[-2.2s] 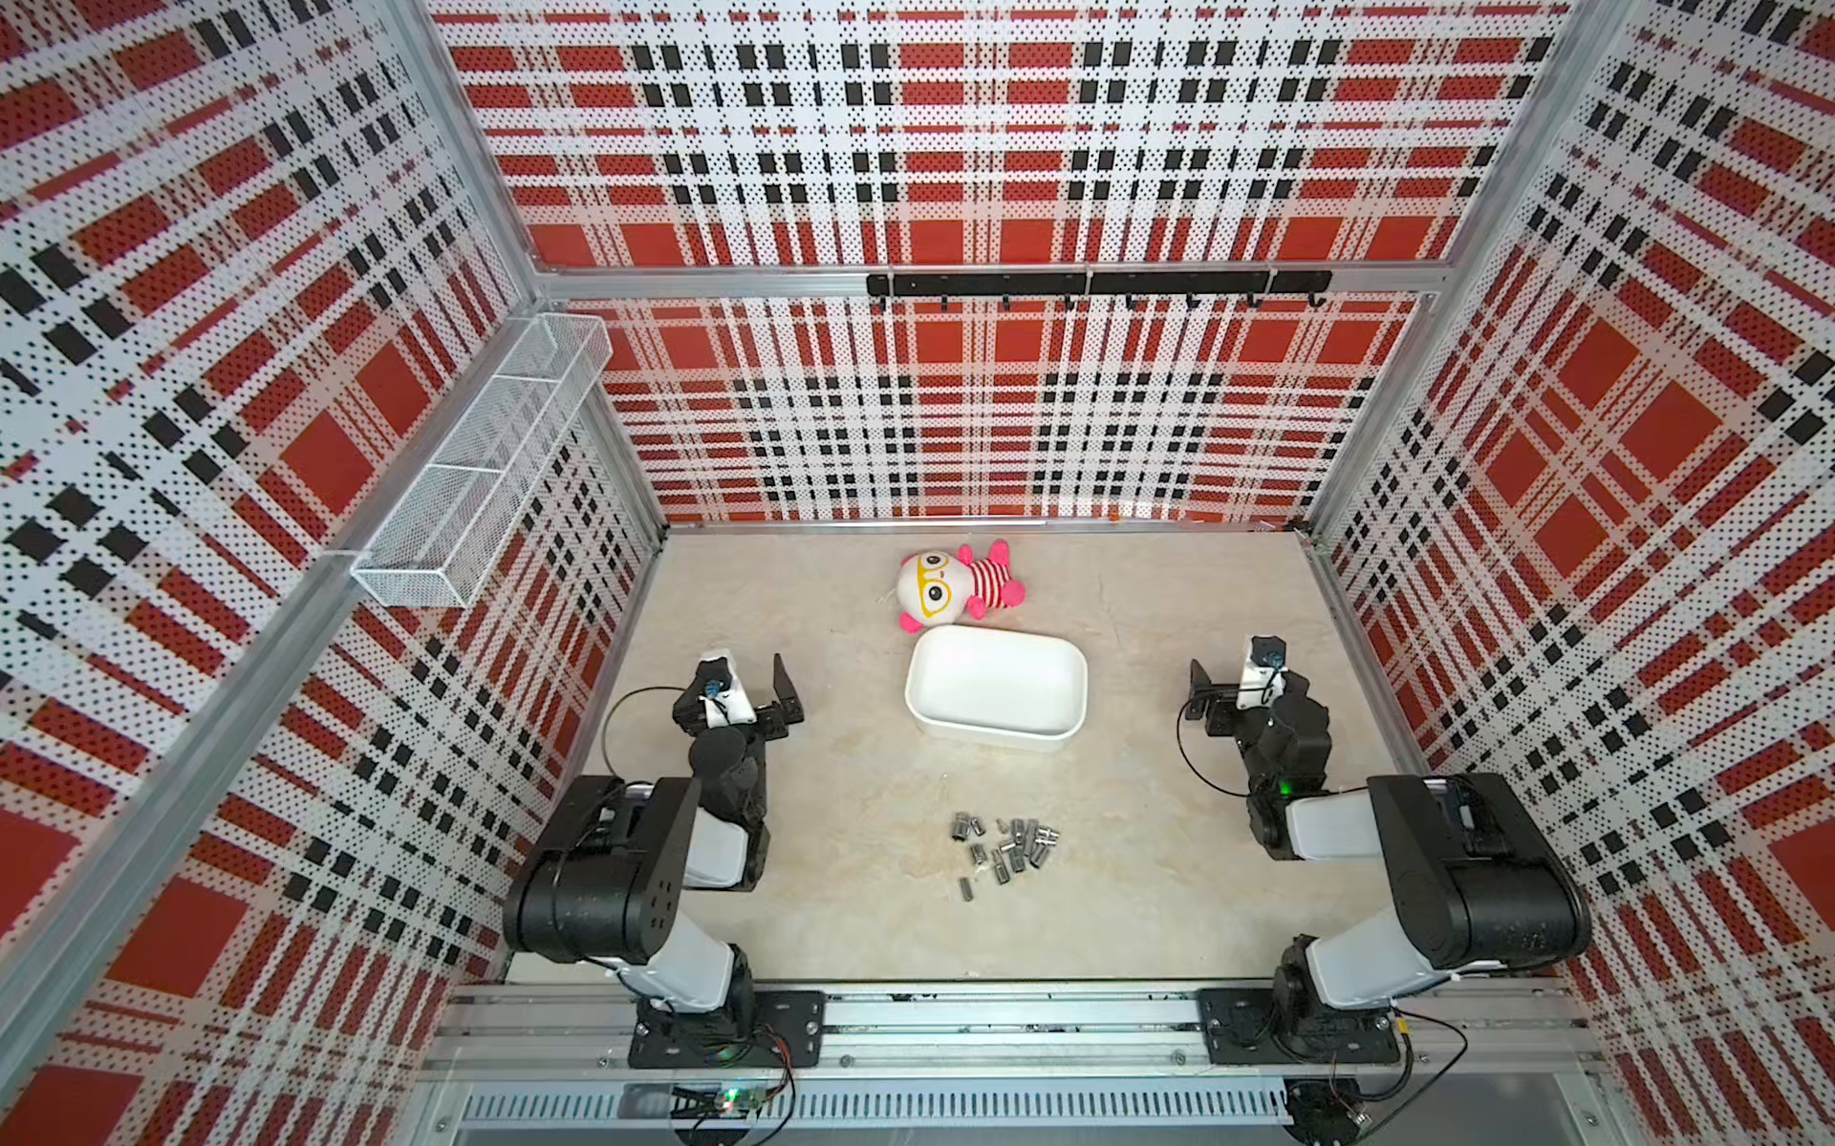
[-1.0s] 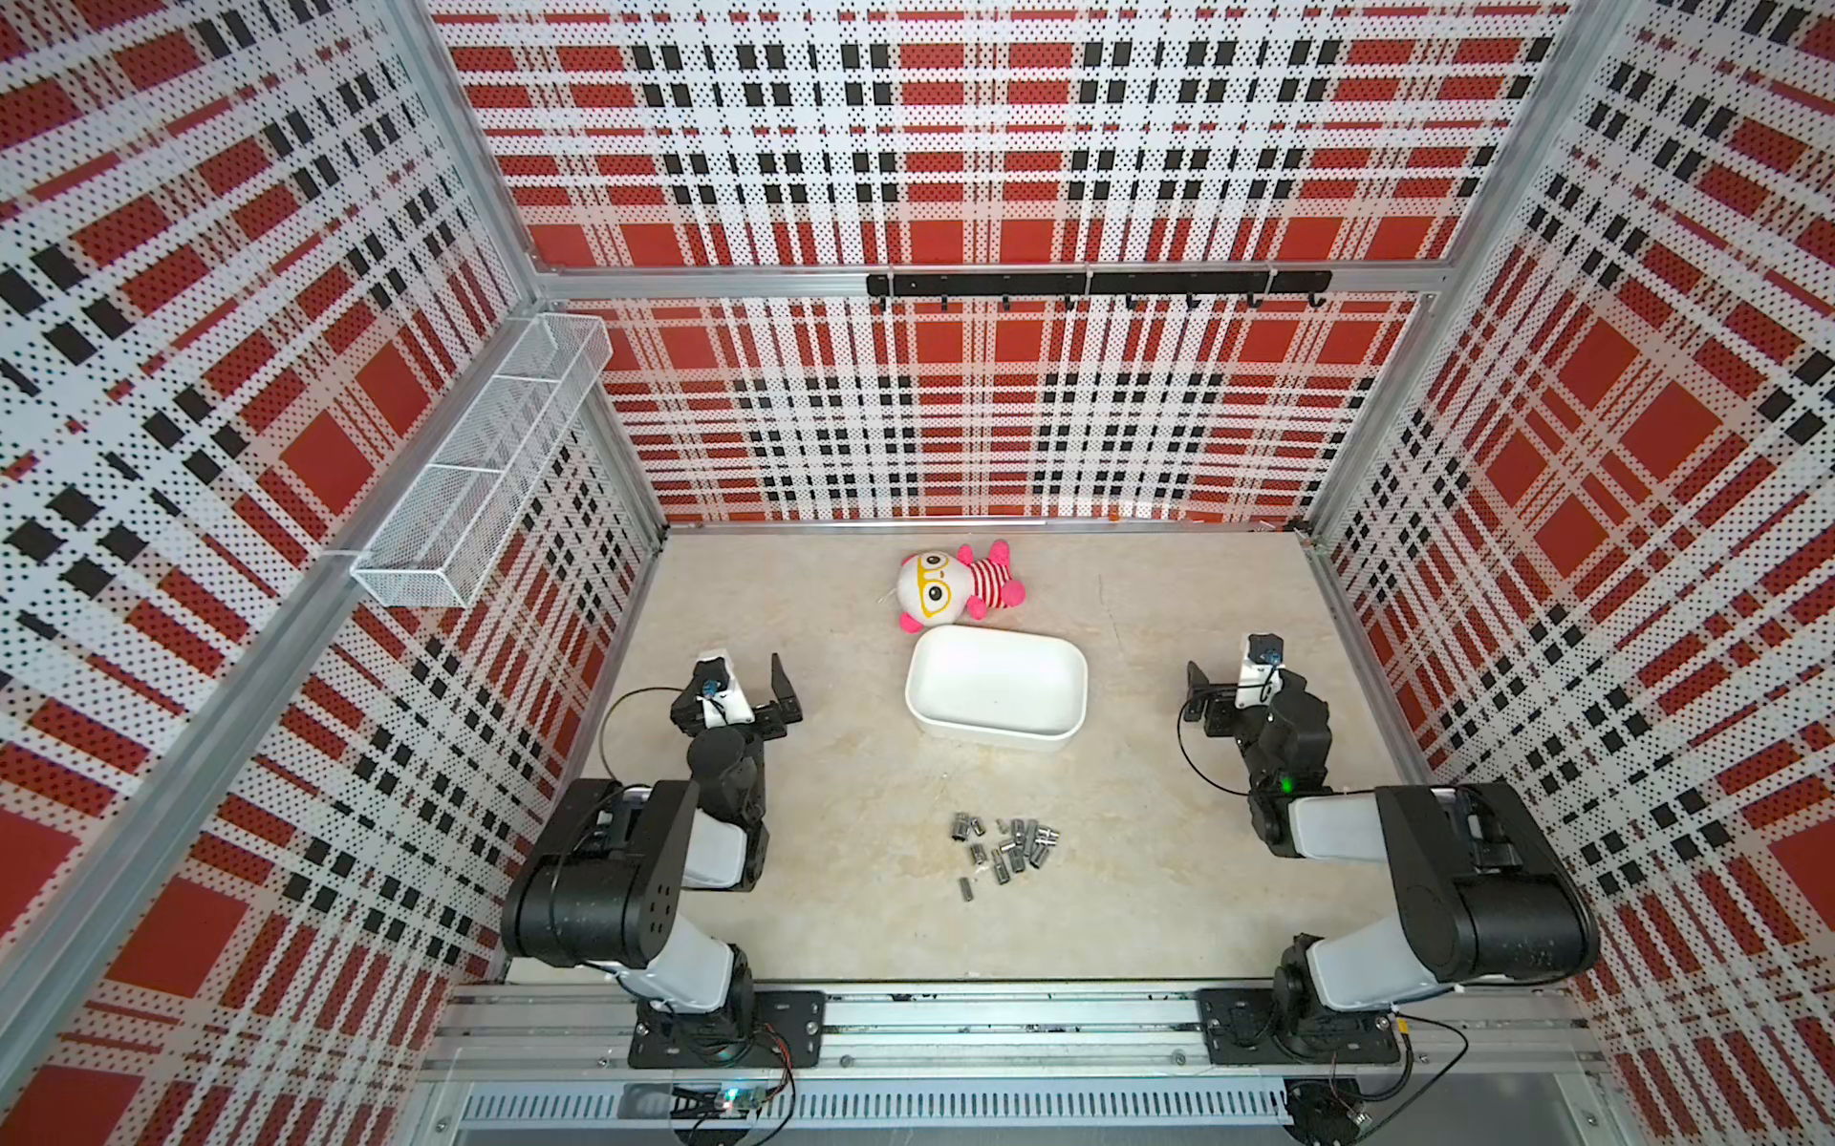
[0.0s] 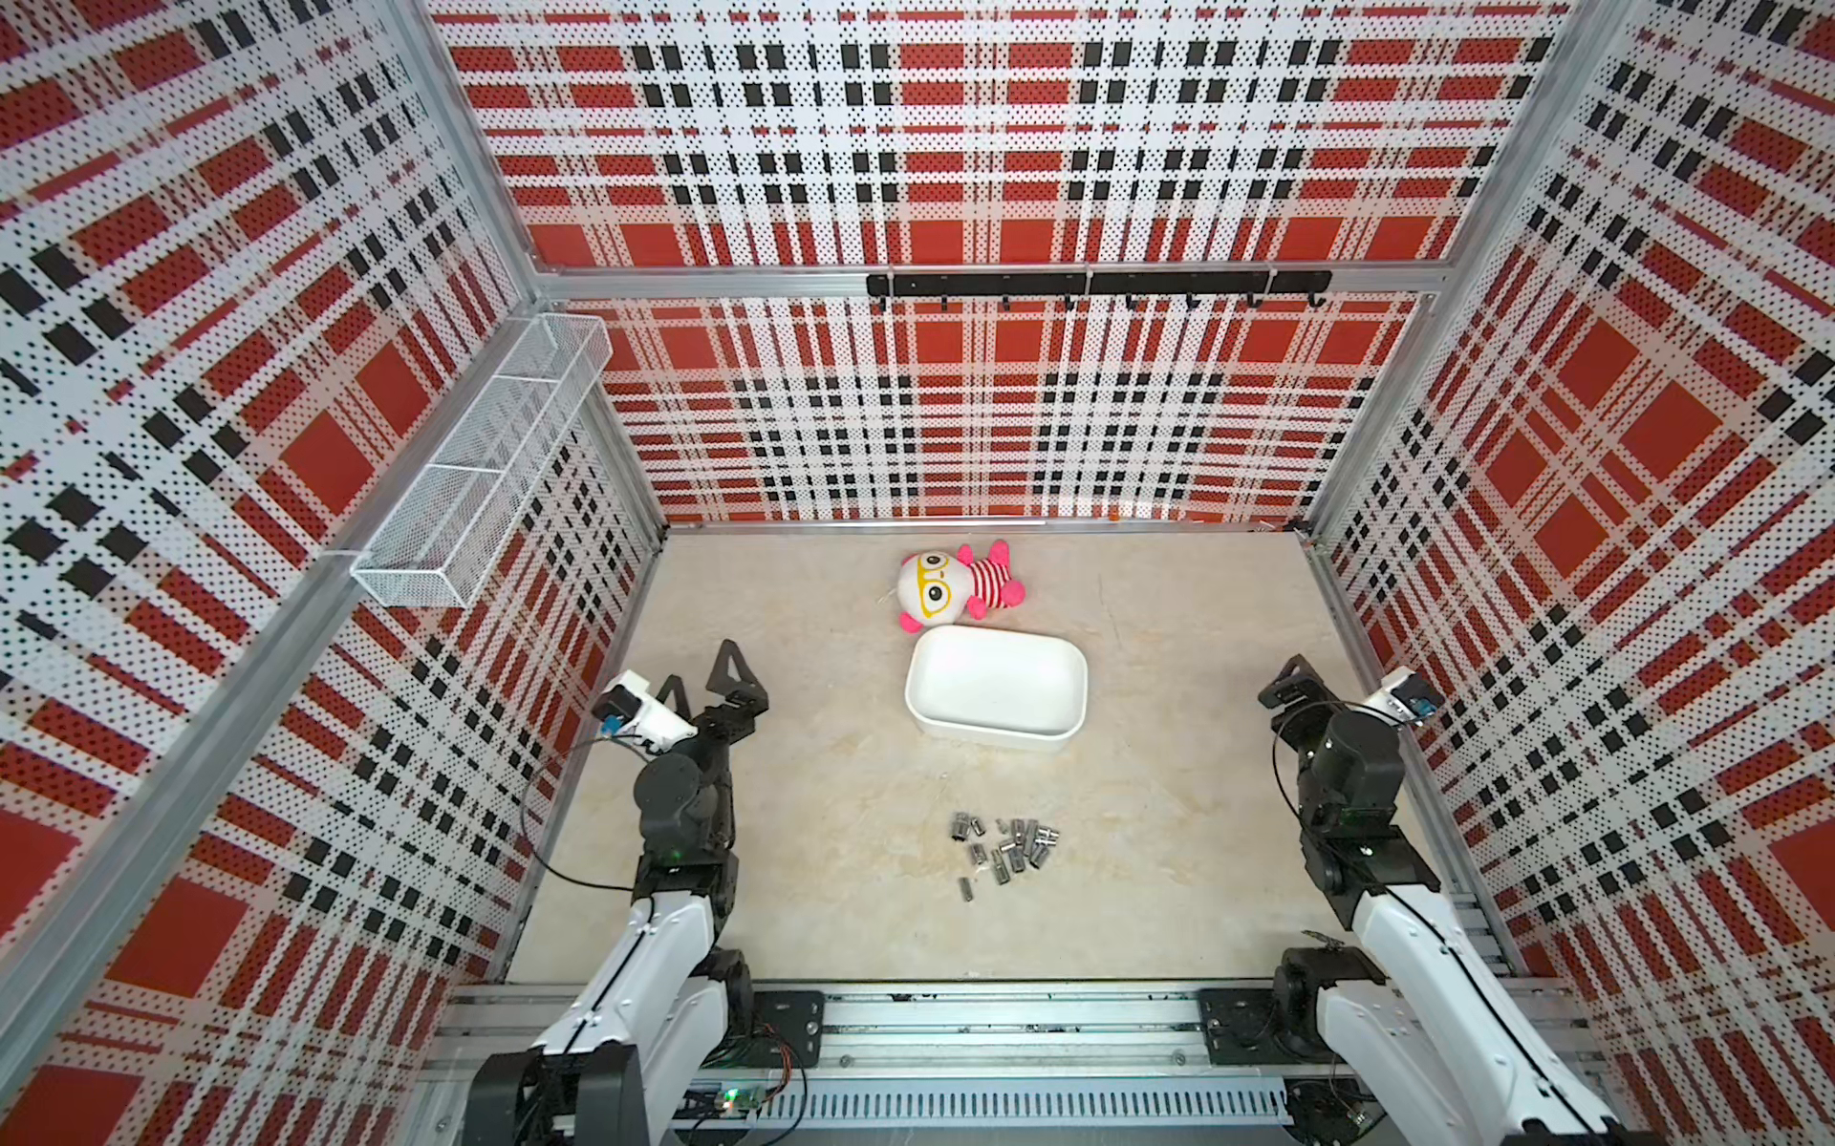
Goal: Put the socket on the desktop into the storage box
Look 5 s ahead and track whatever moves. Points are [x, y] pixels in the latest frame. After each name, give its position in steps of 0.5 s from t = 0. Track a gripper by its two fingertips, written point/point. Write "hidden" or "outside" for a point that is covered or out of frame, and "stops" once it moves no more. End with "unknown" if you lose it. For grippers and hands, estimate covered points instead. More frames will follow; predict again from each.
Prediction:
robot's left gripper: [677, 677]/[732, 644] [914, 636]/[983, 646] [929, 759]/[989, 772] [933, 767]/[974, 774] [928, 802]/[969, 812] [935, 814]/[968, 824] [940, 815]/[971, 825] [940, 817]/[970, 826] [939, 816]/[964, 823] [941, 814]/[960, 819] [947, 779]/[968, 784]
robot's right gripper: [1296, 659]/[1351, 710] [1233, 656]/[1285, 686] [1173, 707]/[1226, 728] [1114, 721]/[1175, 728] stops

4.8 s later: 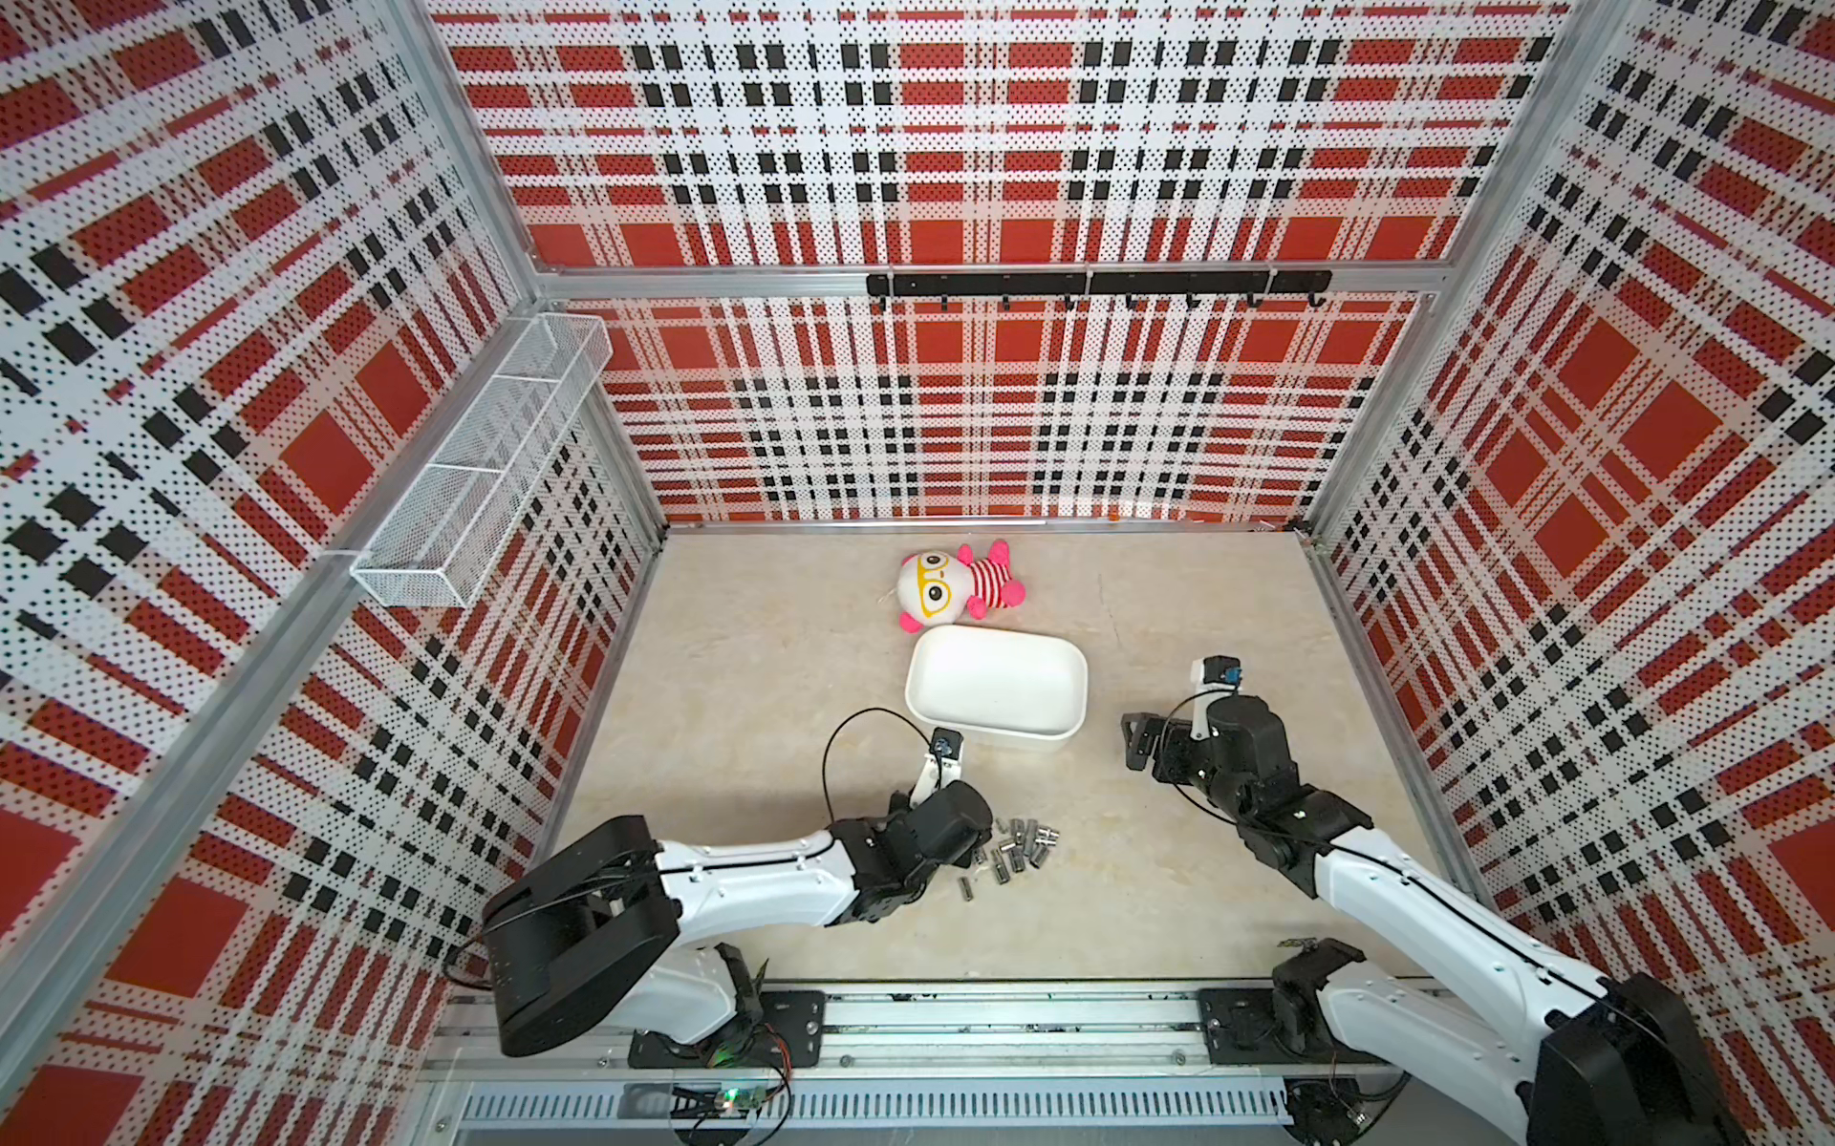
robot's left gripper: [944, 796]/[963, 801] [980, 709]/[1001, 711] [1009, 668]/[1028, 669] [1007, 677]/[1025, 679] [997, 684]/[1029, 689] [1018, 661]/[1057, 669] [979, 725]/[1022, 739] [940, 755]/[983, 767] stops
robot's right gripper: [1123, 720]/[1189, 728] [1124, 718]/[1190, 727] [1124, 715]/[1189, 723] [1122, 720]/[1187, 728] [1121, 720]/[1187, 727] [1121, 719]/[1186, 726] [1121, 711]/[1185, 715] [1115, 713]/[1176, 711] [1127, 736]/[1178, 730] [1049, 814]/[1073, 800] [1028, 842]/[1054, 821]

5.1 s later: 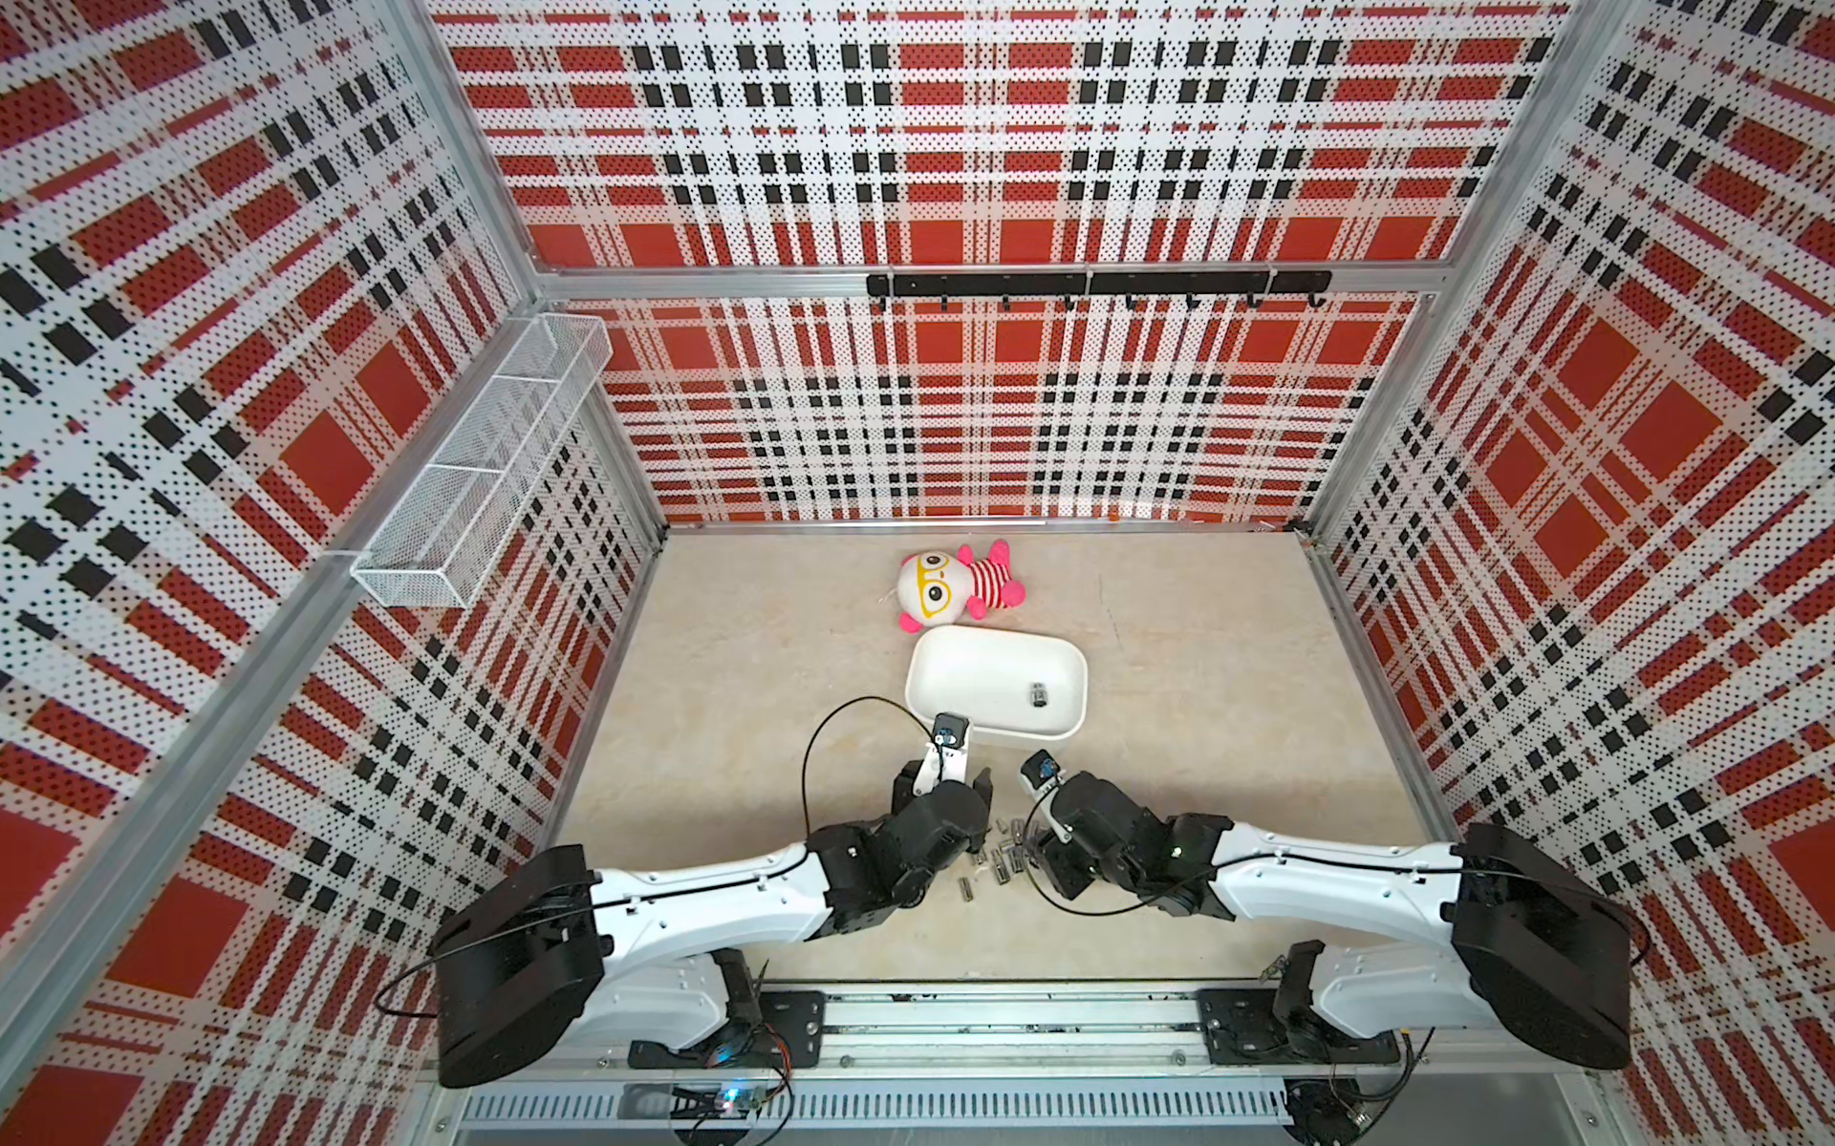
thick silver socket: [1015, 828] [1015, 828] [1015, 828] [1011, 820] [1006, 811] [1015, 762] stops
robot's left gripper: [944, 760]/[987, 773] [933, 750]/[975, 759] [933, 749]/[976, 759] [933, 749]/[976, 759] [933, 749]/[975, 759] [932, 748]/[975, 758] [896, 744]/[937, 745] [893, 761]/[932, 761] stops

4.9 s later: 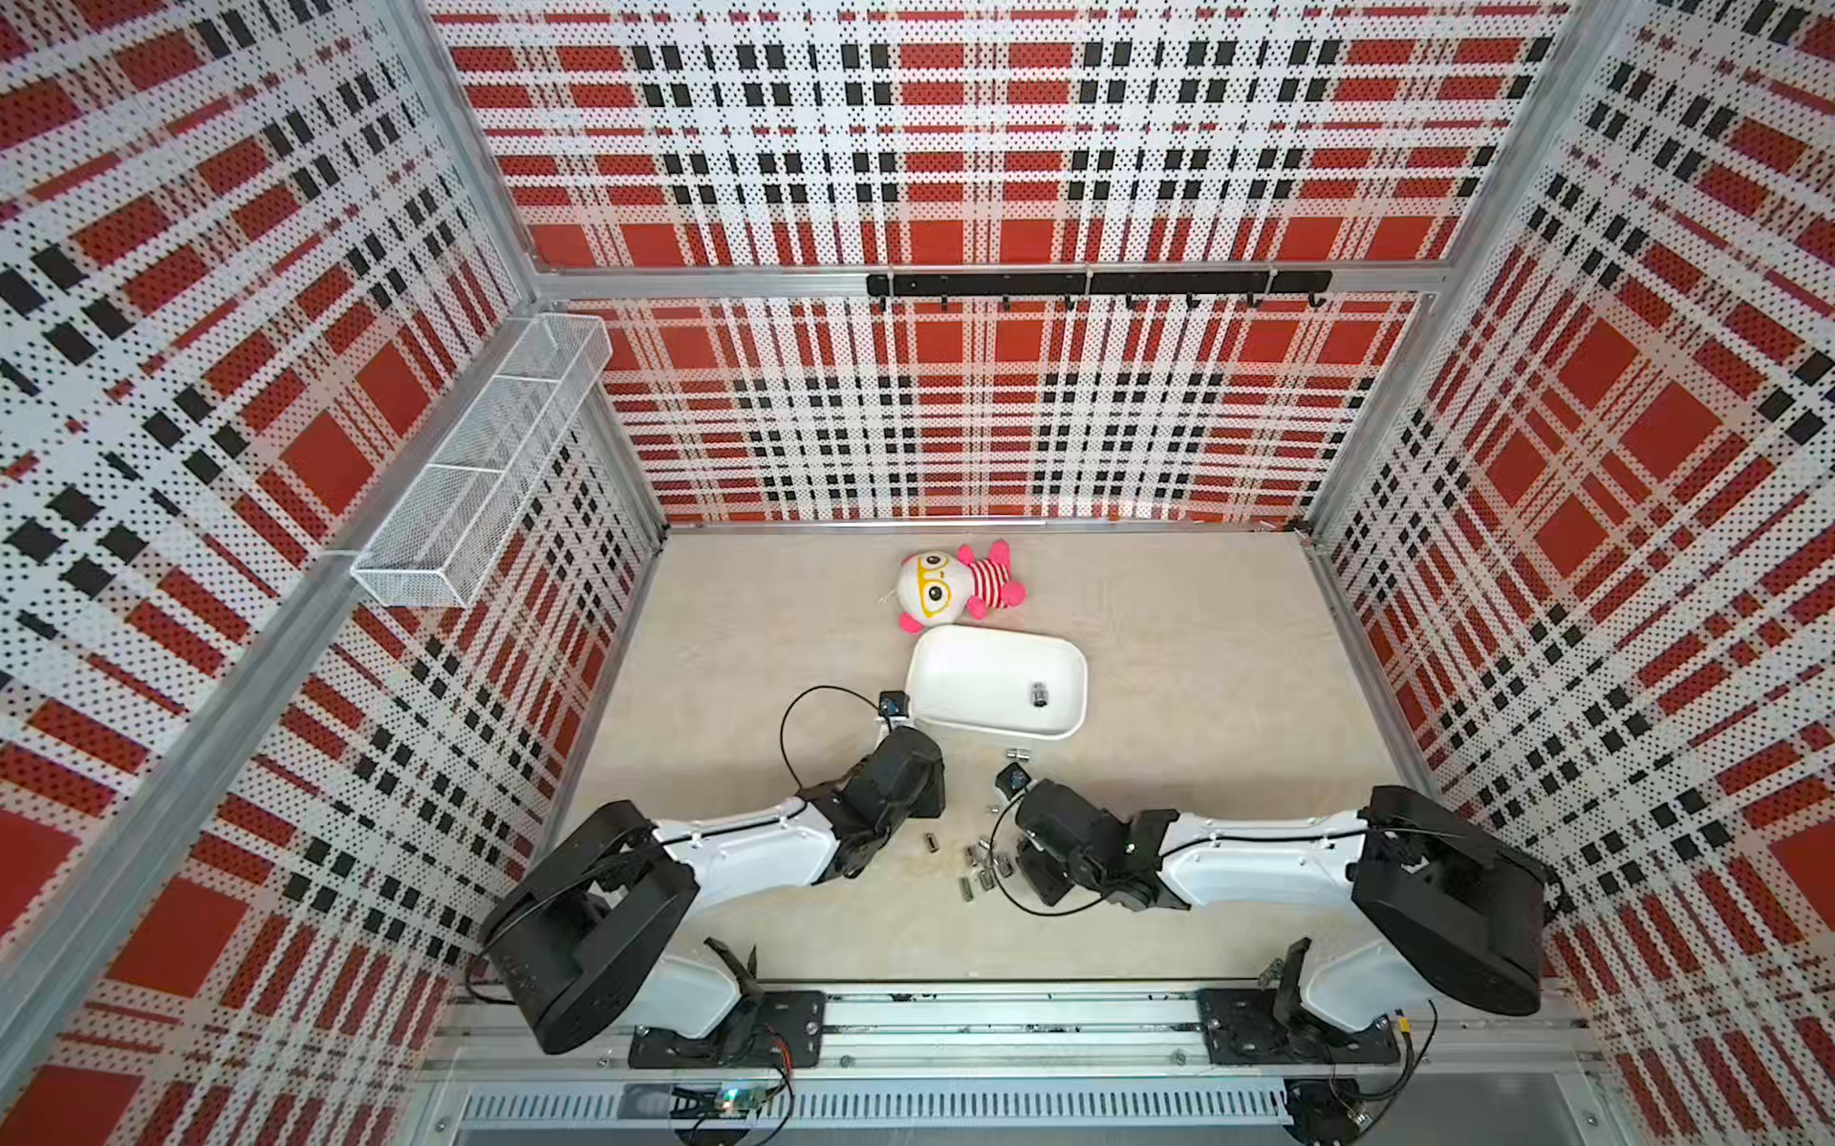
robot's right gripper: [1021, 855]/[1034, 843] [1011, 794]/[1022, 785] [998, 688]/[1010, 683] [992, 696]/[1015, 686] [1061, 722]/[1085, 713] [1089, 793]/[1110, 786] [1076, 800]/[1095, 794] stops

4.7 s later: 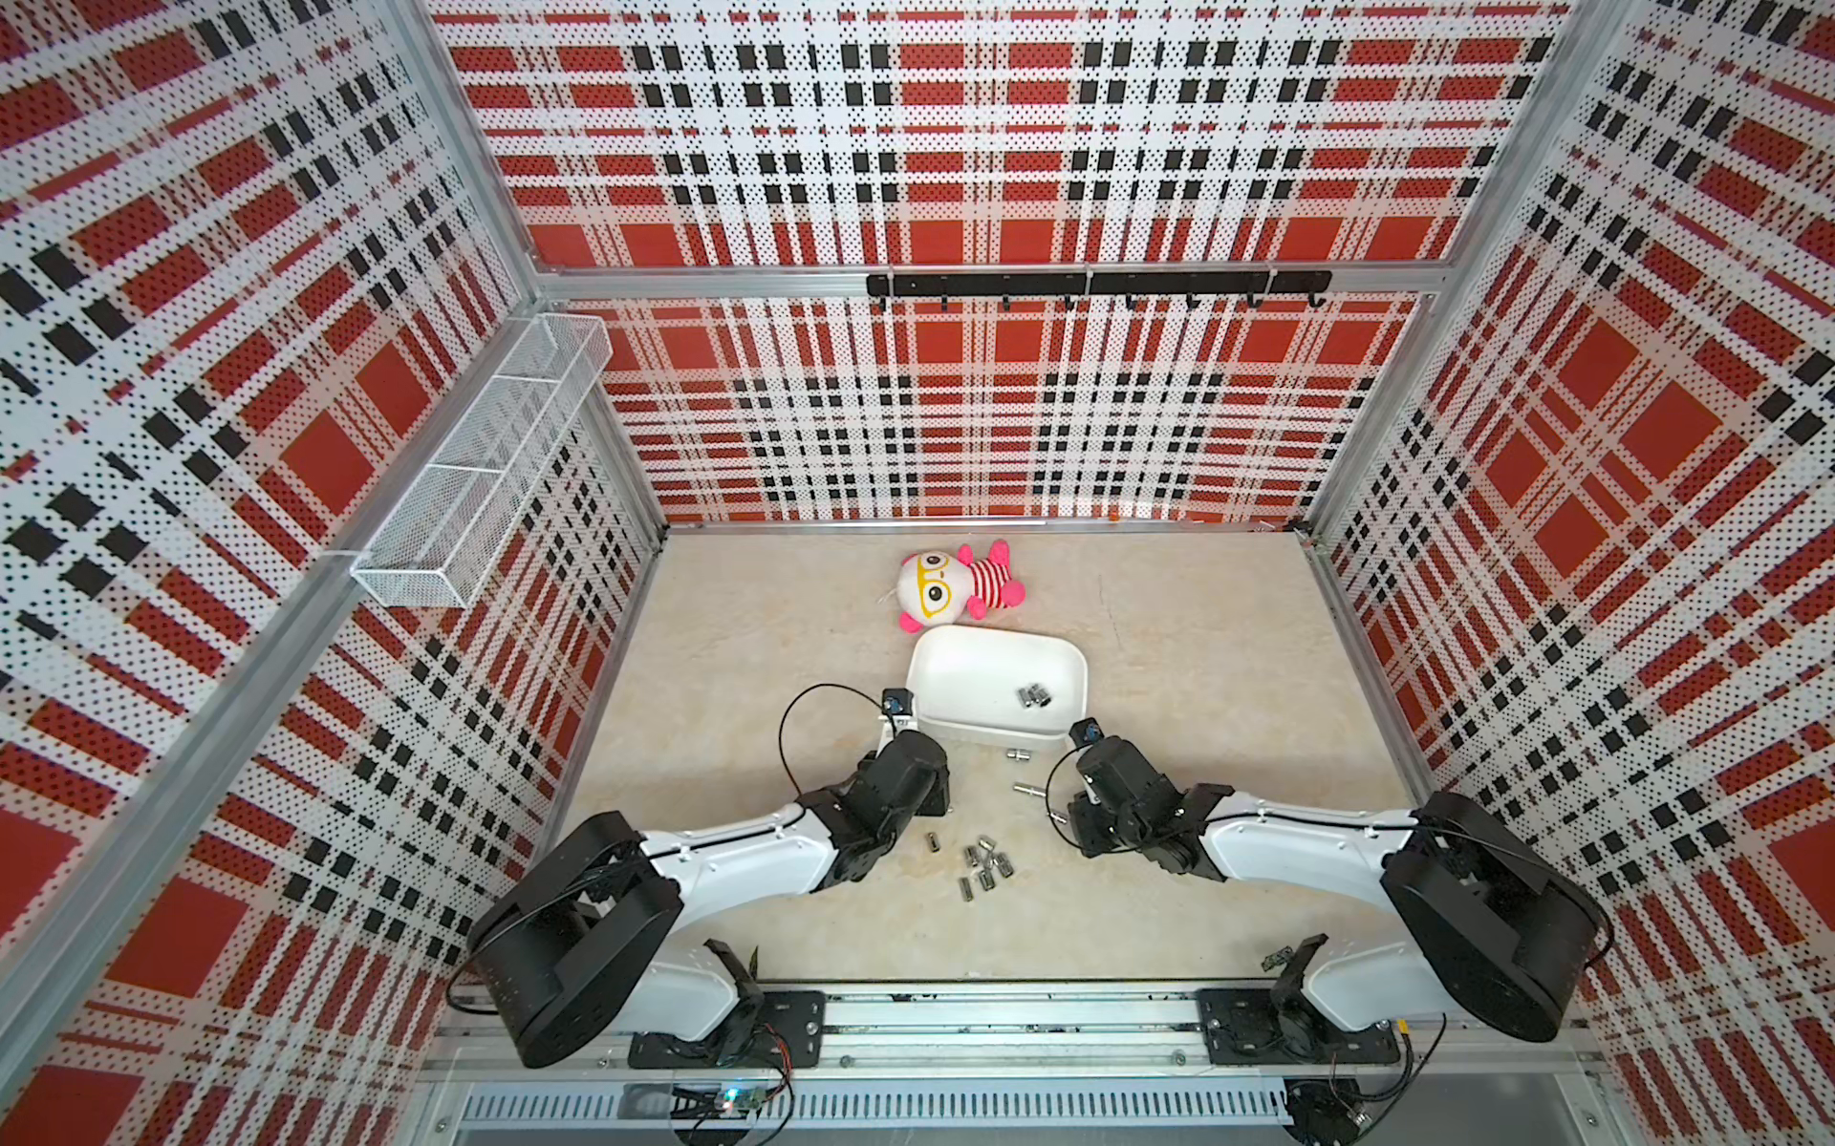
robot's right gripper: [1074, 811]/[1085, 806] [1082, 784]/[1093, 780] [1018, 670]/[1030, 667] [1004, 694]/[1018, 689] [1006, 693]/[1022, 688] [1007, 668]/[1024, 664] [1060, 690]/[1080, 684] [1080, 796]/[1103, 786] [1056, 817]/[1079, 804] stops

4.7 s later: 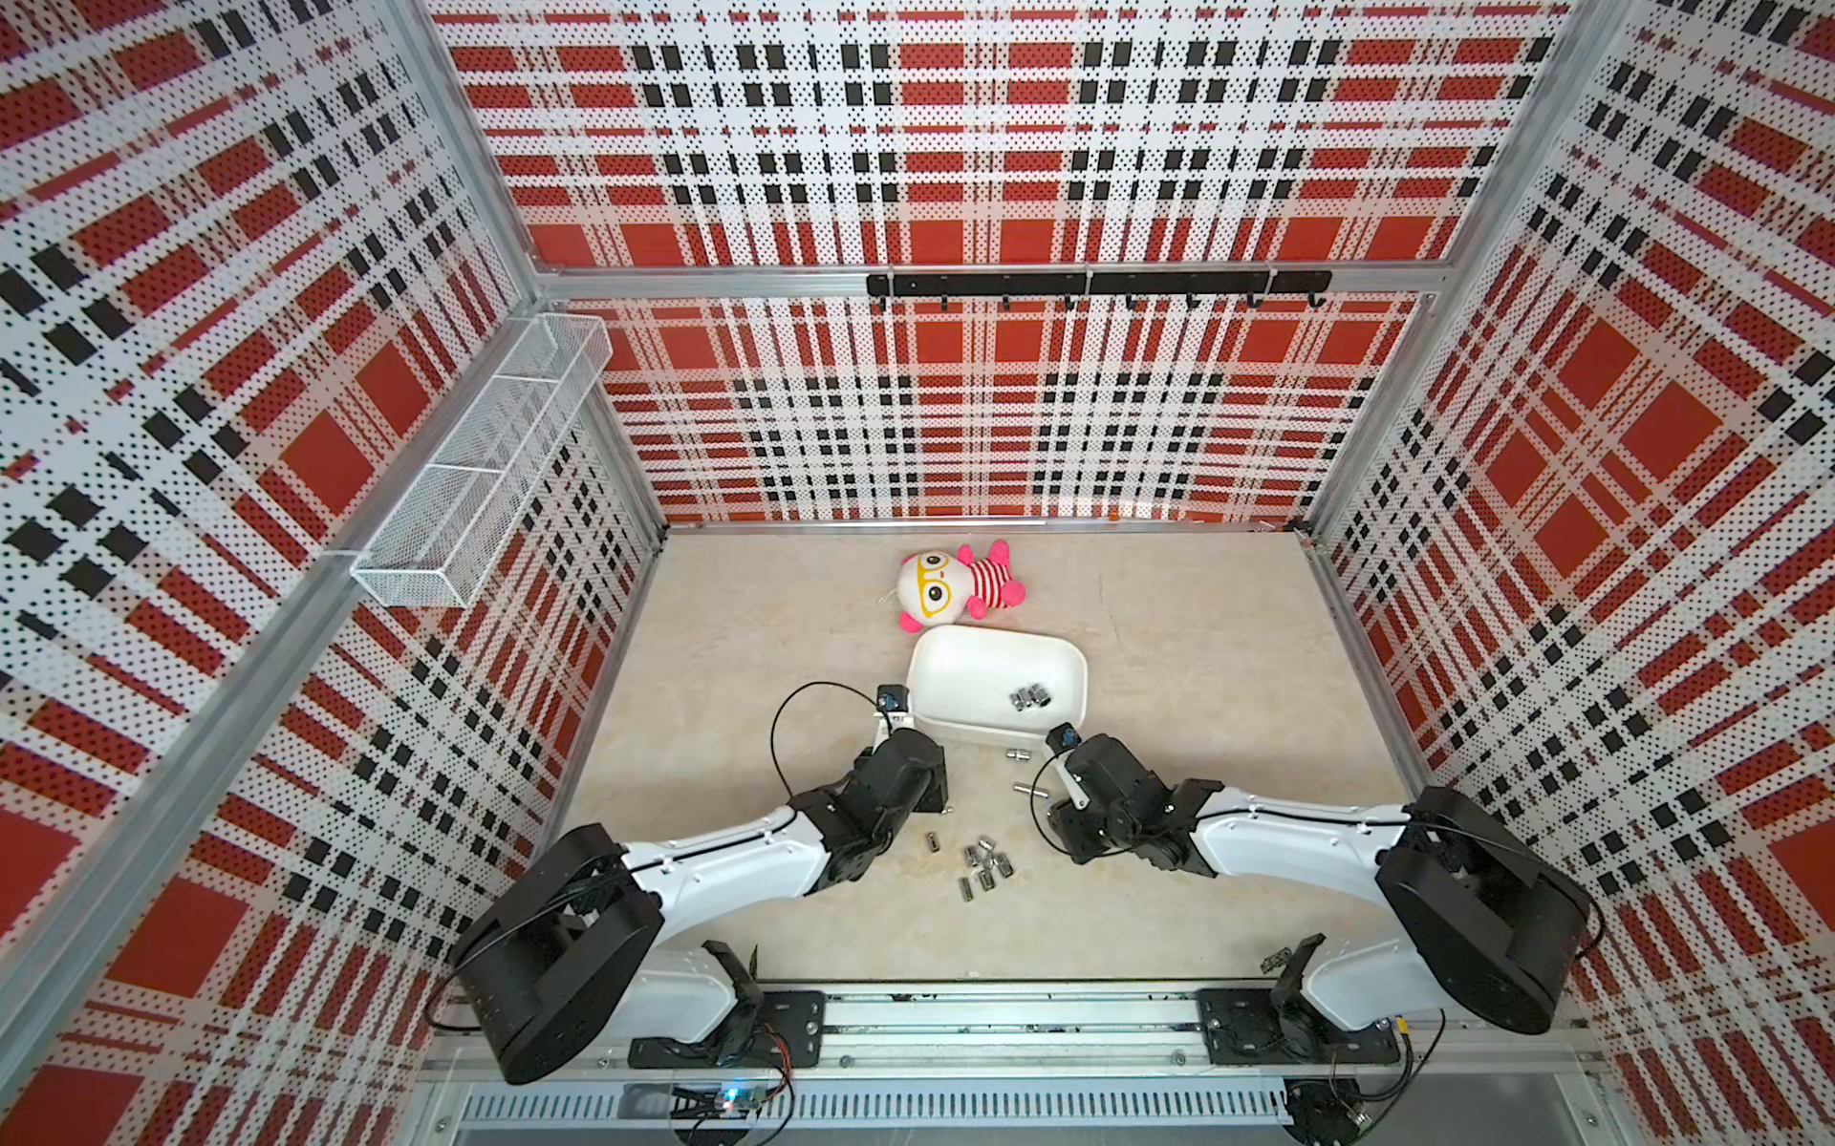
robot's right gripper: [1050, 823]/[1073, 810] [1048, 819]/[1068, 808] [1050, 821]/[1065, 812] [1056, 818]/[1064, 813] [1059, 752]/[1068, 748] [1011, 669]/[1019, 666] [1004, 692]/[1019, 686] [1014, 689]/[1030, 682] [1066, 763]/[1091, 751] [1051, 790]/[1076, 779] [1033, 793]/[1060, 778]

